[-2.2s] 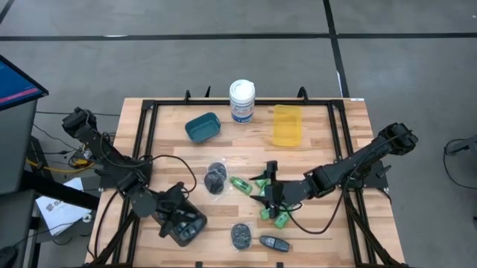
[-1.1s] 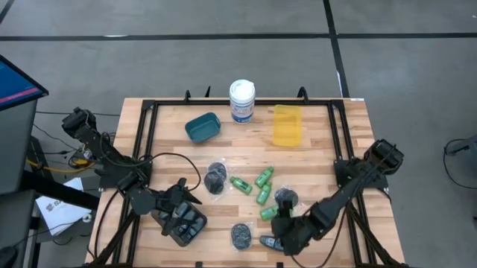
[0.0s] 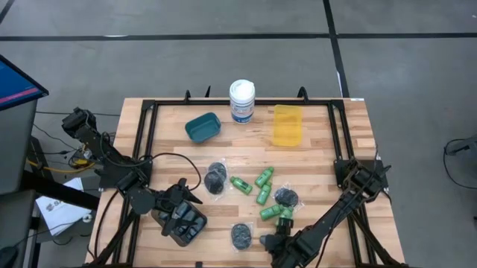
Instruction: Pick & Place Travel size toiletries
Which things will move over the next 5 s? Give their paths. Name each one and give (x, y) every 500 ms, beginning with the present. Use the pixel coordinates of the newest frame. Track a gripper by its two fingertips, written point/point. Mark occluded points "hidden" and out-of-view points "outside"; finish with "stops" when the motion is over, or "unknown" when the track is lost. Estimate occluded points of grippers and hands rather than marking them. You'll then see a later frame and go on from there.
dark gray deodorant bottle: (274, 243) (262, 223) (238, 208) (219, 196) (218, 192) (216, 188) (214, 185) (201, 188) (179, 204) (170, 216) (173, 220)
robot's left gripper: (203, 204)/(198, 224) (204, 196)/(201, 217) (202, 184)/(198, 206) (203, 179)/(199, 201) (214, 175)/(210, 197) (220, 180)/(216, 198) (219, 182)/(217, 194) (215, 183)/(214, 195) (195, 202)/(193, 211) (186, 213)/(184, 222) (186, 214)/(182, 225)
robot's right gripper: (274, 248)/(276, 234) (260, 226)/(261, 215) (229, 211)/(229, 199) (213, 198)/(213, 185) (210, 190)/(210, 177) (211, 191)/(210, 179) (211, 193)/(211, 175) (231, 200)/(231, 177) (244, 209)/(243, 188) (245, 203)/(246, 184) (266, 208)/(267, 190)

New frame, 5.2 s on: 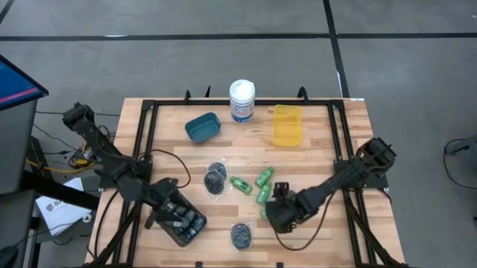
small green bottle: (271, 212) (271, 212) hidden hidden (254, 204) (236, 168) (218, 132) hidden hidden hidden hidden
robot's left gripper: (189, 209)/(182, 221) (189, 205)/(183, 217) (189, 205)/(183, 217) (190, 203)/(184, 216) (191, 200)/(185, 213) (193, 191)/(189, 204) (193, 182)/(192, 196) (191, 171)/(193, 184) (191, 171)/(193, 184) (190, 167)/(193, 181) (191, 165)/(194, 178)
robot's right gripper: (274, 216)/(272, 198) (269, 217)/(268, 200) (268, 221)/(266, 205) (266, 215)/(265, 210) (251, 204)/(249, 200) (228, 148)/(229, 143) (214, 117)/(217, 114) (202, 113)/(205, 110) (206, 115)/(209, 112) (259, 122)/(261, 119) (282, 127)/(285, 125)

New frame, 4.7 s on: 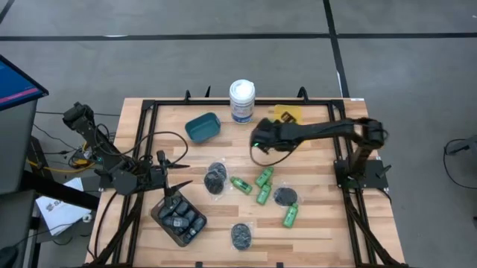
robot's right gripper: (271, 126)/(274, 124) (285, 127)/(288, 124) (281, 129)/(290, 121) (278, 164)/(286, 153) (285, 204)/(297, 197) (283, 218)/(296, 212) (289, 224)/(301, 220) (294, 226)/(301, 223) (307, 206)/(313, 203) (305, 141)/(312, 138) (284, 110)/(290, 106)

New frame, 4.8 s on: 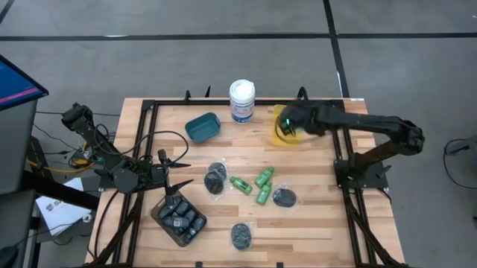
robot's right gripper: (293, 114)/(299, 111) (285, 116)/(290, 112) (282, 117)/(291, 110) (263, 152)/(267, 138) (248, 183)/(247, 169) (237, 183)/(240, 169) (236, 190)/(240, 177) (238, 188)/(240, 181) (248, 166)/(250, 160) (285, 125)/(290, 121) (284, 124)/(289, 120)

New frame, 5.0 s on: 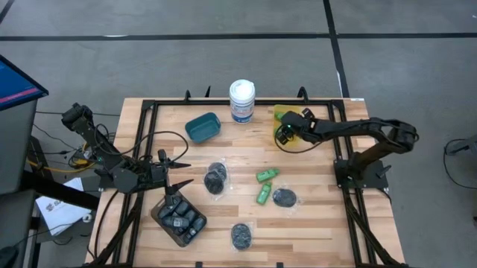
small green bottle: (267, 175) (267, 175) (267, 175) (265, 176) (265, 178) (267, 175) (267, 171) (265, 168) (268, 138) (291, 112) (288, 120)
robot's right gripper: (284, 124)/(289, 120) (279, 128)/(288, 119) (264, 160)/(266, 144) (258, 177)/(258, 163) (254, 176)/(254, 161) (261, 181)/(260, 167) (266, 178)/(265, 165) (265, 173)/(265, 167) (267, 141)/(269, 135) (289, 117)/(293, 113) (286, 126)/(291, 119)

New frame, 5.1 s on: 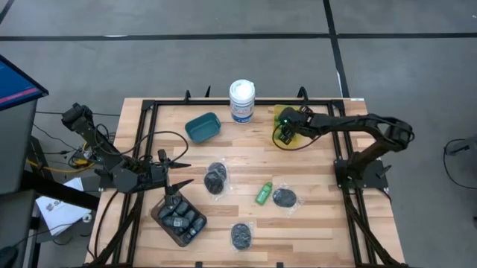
small green bottle: (264, 194) (264, 194) (264, 194) (264, 196) (264, 197) (262, 194) (260, 190) (260, 189) (260, 169) (284, 119) (291, 118)
robot's right gripper: (285, 126)/(291, 118) (266, 147)/(269, 132) (258, 193)/(255, 177) (261, 203)/(256, 188) (260, 206)/(252, 191) (265, 203)/(256, 190) (263, 194)/(255, 181) (260, 194)/(255, 184) (256, 180)/(254, 174) (285, 116)/(289, 111) (290, 119)/(294, 114)

